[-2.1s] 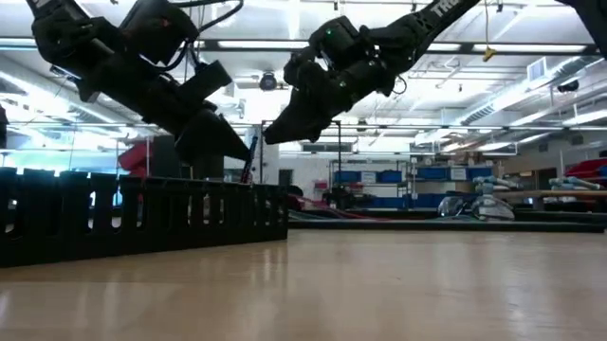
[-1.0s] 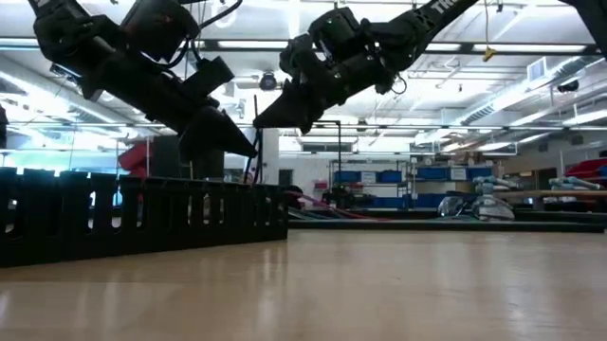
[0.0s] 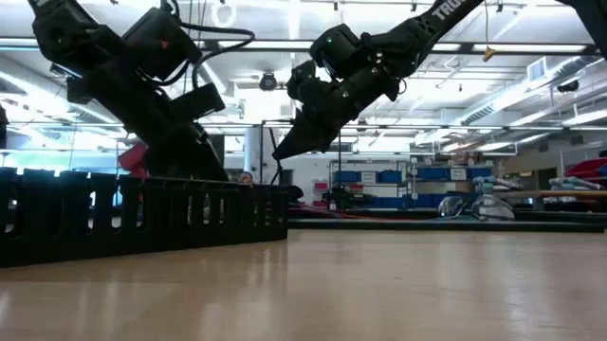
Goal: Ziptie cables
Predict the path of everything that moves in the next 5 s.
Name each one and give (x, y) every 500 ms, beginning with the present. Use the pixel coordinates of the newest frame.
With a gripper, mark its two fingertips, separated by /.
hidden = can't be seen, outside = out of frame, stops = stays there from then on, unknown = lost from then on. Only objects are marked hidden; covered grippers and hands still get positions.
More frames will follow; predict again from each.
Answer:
black zip tie: (275, 174) (274, 173) (275, 174) (288, 175) (306, 175) (327, 188) (358, 185) (357, 182) (351, 177) (346, 172) (342, 167)
bundle of colored cables: (311, 213) (311, 212) (311, 213) (314, 214) (318, 215) (322, 216) (327, 216) (331, 217) (332, 216) (335, 214) (338, 211)
left gripper: (232, 190)/(225, 193) (217, 200)/(205, 202) (207, 209)/(196, 210) (203, 212)/(195, 213) (201, 212)/(197, 213) (201, 212)/(197, 213) (203, 211)/(194, 213) (256, 183)/(246, 186) (329, 123)/(322, 131) (346, 134)/(335, 145) (343, 135)/(334, 148)
right gripper: (272, 154)/(276, 159) (269, 151)/(273, 156) (271, 153)/(274, 157) (287, 154)/(291, 159) (311, 153)/(315, 158) (340, 171)/(344, 175) (357, 166)/(361, 170) (351, 162)/(356, 167) (344, 154)/(348, 160) (339, 146)/(343, 152) (336, 138)/(339, 145)

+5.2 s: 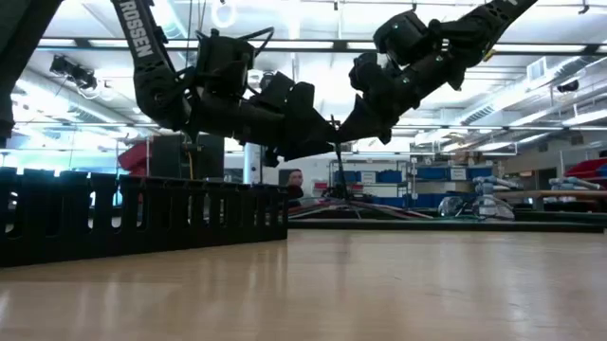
black zip tie: (340, 165) (340, 164) (338, 161) (337, 160) (336, 159) (335, 159) (335, 156) (337, 146) (338, 138) (340, 131) (341, 124)
bundle of colored cables: (340, 209) (340, 209) (340, 207) (340, 208) (340, 209) (340, 211) (340, 210) (341, 205) (343, 201) (346, 198) (348, 194)
left gripper: (342, 135)/(334, 150) (342, 138)/(335, 150) (341, 141)/(337, 148) (341, 146)/(337, 152) (340, 152)/(337, 158) (341, 160)/(338, 164) (343, 166)/(341, 170) stops
right gripper: (335, 135)/(338, 142) (333, 135)/(336, 141) (331, 131)/(334, 137) (329, 129)/(332, 136) (327, 129)/(330, 135) (326, 128)/(329, 134) (327, 122)/(330, 128) (331, 108)/(333, 114) (334, 97)/(337, 103) (337, 89)/(340, 94) (341, 80)/(344, 85)

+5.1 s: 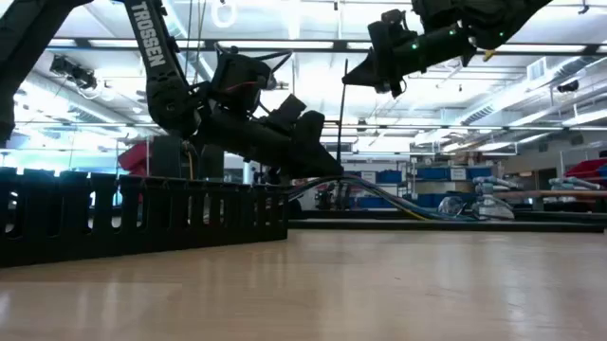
black zip tie: (341, 123) (346, 128) (358, 147) (366, 165) (359, 164) (344, 184) hidden hidden hidden hidden hidden
bundle of colored cables: (349, 193) (350, 193) (349, 201) (346, 214) stops
left gripper: (343, 170)/(341, 174) (345, 170)/(343, 175) (348, 169)/(345, 175) (347, 167)/(343, 173) (340, 161)/(338, 166) (326, 138)/(324, 142) (305, 122)/(302, 126) (303, 125)/(300, 130) (304, 125)/(300, 129) (305, 123)/(301, 128) (290, 111)/(284, 117)
right gripper: (341, 79)/(344, 83) (345, 88)/(347, 93) (353, 112)/(356, 118) (362, 131)/(365, 138) (357, 111)/(361, 120) (365, 93)/(374, 103) (383, 150)/(395, 156) (398, 205)/(408, 208) (405, 211)/(411, 213) (407, 213)/(411, 215) (389, 163)/(394, 167)

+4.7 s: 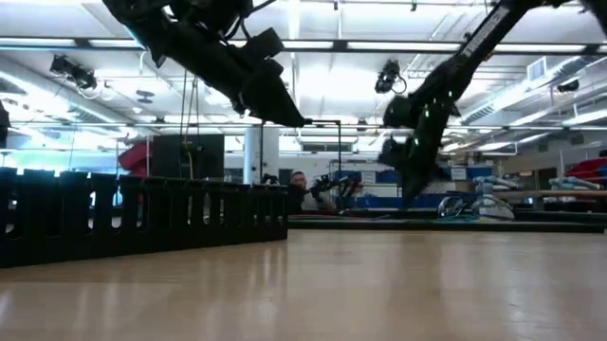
black zip tie: (396, 210) (376, 134) (361, 105) (324, 89) (287, 73) (250, 57) (251, 60) (250, 63) (245, 66) (240, 74) (235, 82)
left gripper: (305, 122)/(303, 127) (280, 103)/(271, 110) (216, 119)/(210, 124) (222, 85)/(218, 98) (228, 50)/(227, 72) (233, 15)/(236, 45) (238, 18)/(239, 48) (242, 20)/(241, 40) (241, 34)/(239, 39) (237, 52)/(236, 58) (234, 70)/(232, 77)
right gripper: (401, 208)/(405, 210) (381, 134)/(386, 137) (372, 106)/(377, 111) (335, 95)/(340, 100) (299, 84)/(303, 89) (263, 73)/(266, 79) (262, 76)/(265, 82) (262, 77)/(265, 84) (261, 73)/(265, 81) (258, 67)/(265, 78) (255, 60)/(265, 75)

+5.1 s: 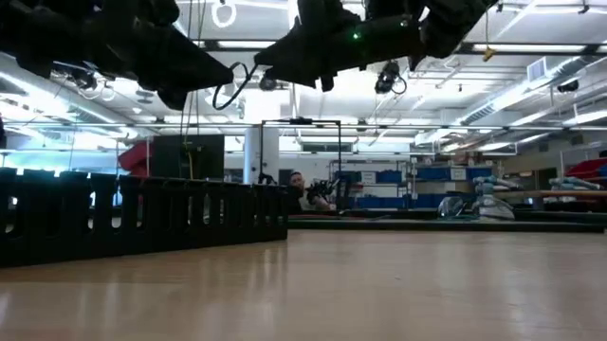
black zip tie: (234, 83) (236, 79) (237, 75) (237, 75) (237, 76) (238, 74) (237, 75) (234, 80) (239, 87) (248, 93) (257, 100)
left gripper: (233, 74)/(231, 81) (233, 70)/(231, 76) (234, 66)/(232, 73) (234, 64)/(232, 71) (234, 65)/(232, 72) (234, 65)/(232, 73) (234, 66)/(232, 74) (234, 73)/(232, 81) (242, 83)/(240, 90) (254, 92)/(252, 99) (267, 101)/(264, 107)
right gripper: (254, 59)/(265, 74) (254, 49)/(261, 62) (254, 50)/(259, 59) (256, 59)/(259, 66) (256, 65)/(261, 75) (256, 54)/(262, 71) (255, 49)/(262, 65) (257, 72)/(267, 85) (259, 85)/(272, 98) stops

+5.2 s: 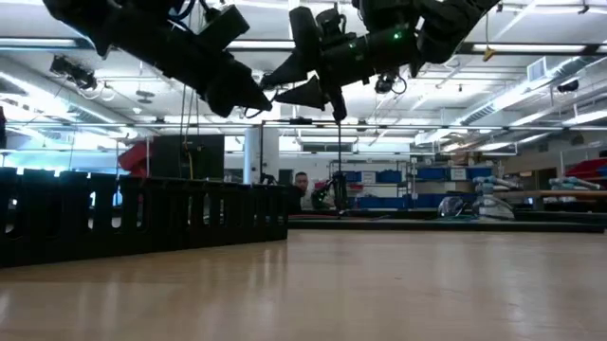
black zip tie: (261, 102) (268, 105) (275, 108) (270, 87) (265, 64) (265, 64) (263, 69) (246, 75) (226, 99) (206, 123) (190, 142)
left gripper: (272, 105)/(269, 111) (274, 95)/(272, 101) (276, 84)/(274, 91) (261, 57)/(256, 70) (264, 23)/(263, 40) (267, 32)/(266, 45) (267, 53)/(265, 60) (255, 77)/(252, 83) (234, 97)/(231, 103) (213, 117)/(210, 122) (196, 133)/(193, 138)
right gripper: (260, 82)/(274, 99) (270, 97)/(279, 109) (280, 113)/(284, 120) (269, 93)/(271, 99) (261, 76)/(264, 83) (259, 73)/(263, 81) (259, 73)/(262, 82) (261, 81)/(263, 96) (268, 128)/(273, 138) (275, 175)/(282, 181) (281, 213)/(290, 215)

